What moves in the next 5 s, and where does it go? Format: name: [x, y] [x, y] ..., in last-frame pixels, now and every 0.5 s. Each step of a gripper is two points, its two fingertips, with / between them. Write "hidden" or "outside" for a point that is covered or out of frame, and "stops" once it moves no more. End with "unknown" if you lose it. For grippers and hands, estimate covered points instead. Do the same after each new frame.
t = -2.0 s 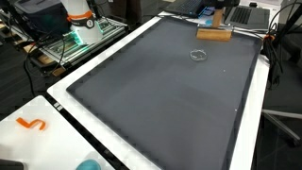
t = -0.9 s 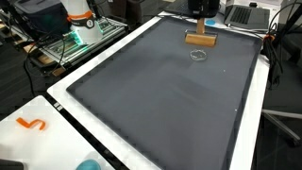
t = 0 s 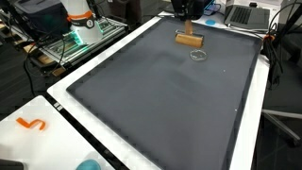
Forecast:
wooden hand roller: [189, 36] [186, 35] [184, 33] [184, 30] [186, 28] [187, 25] [189, 19] [194, 11] [202, 7] [205, 5] [206, 6]
gripper: [183, 21]/[189, 13] [179, 20]/[185, 12] [177, 18]/[183, 11] [177, 16]/[183, 9] [179, 13]/[184, 7] [183, 9]/[186, 3] outside outside outside outside outside

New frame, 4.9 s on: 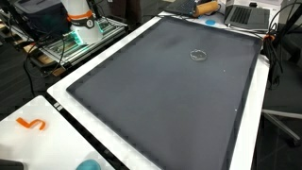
wooden hand roller: [206, 5] [202, 12] [198, 20] [194, 30] [191, 41] [193, 43] [193, 44] [194, 44] [195, 44] [196, 45] [197, 45]
gripper: outside outside [208, 0]/outside [204, 16]/[195, 13] [198, 26]/[190, 23] [200, 28]/[192, 25] [201, 29]/[193, 26] [201, 29]/[193, 26] [202, 30]/[194, 27] [203, 30]/[195, 27] [204, 31]/[196, 27]

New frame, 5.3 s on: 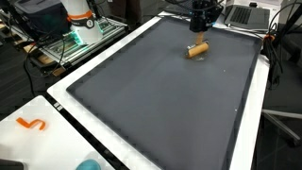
wooden hand roller: [198, 46] [200, 47] [201, 48] [202, 49] [203, 51] [207, 58] [210, 62] [211, 62] [212, 56] [212, 45] [212, 34]
gripper: [205, 31]/[197, 28] [206, 32]/[199, 28] [207, 33]/[200, 29] [208, 34]/[202, 30] [209, 36]/[203, 32] [211, 39]/[205, 35] [217, 46]/[210, 42] [217, 46]/[211, 42] [219, 37]/[213, 34] [222, 17]/[214, 16] [221, 3]/[213, 4]

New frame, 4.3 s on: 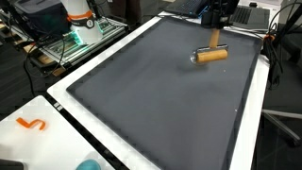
wooden hand roller: [212, 50] [212, 39] [212, 28] [213, 21] [214, 18] [214, 17] [212, 19] [211, 21] [211, 21] [214, 20] [217, 20]
gripper: [220, 28]/[213, 25] [223, 8]/[215, 7] outside outside outside outside outside outside outside outside outside

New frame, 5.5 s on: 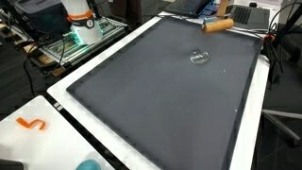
wooden hand roller: [219, 20] [218, 25] [217, 29] [213, 33] [209, 39] [205, 42] [202, 44] [200, 45] [200, 45] [201, 43] [202, 41]
gripper: outside outside [227, 8]/outside [218, 17]/[214, 7] [210, 25]/[207, 14] [204, 31]/[202, 20] [201, 32]/[200, 21] [199, 35]/[198, 24] [198, 35]/[196, 24] [199, 33]/[197, 23] [201, 30]/[199, 20]

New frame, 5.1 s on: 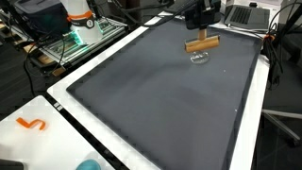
wooden hand roller: [202, 41] [204, 35] [205, 30] [207, 24] [208, 19] [211, 15] [214, 11] [221, 8] [225, 5] stops
gripper: [202, 29]/[199, 19] [205, 21]/[201, 13] [209, 13]/[203, 6] [215, 4]/outside outside outside outside outside outside stops

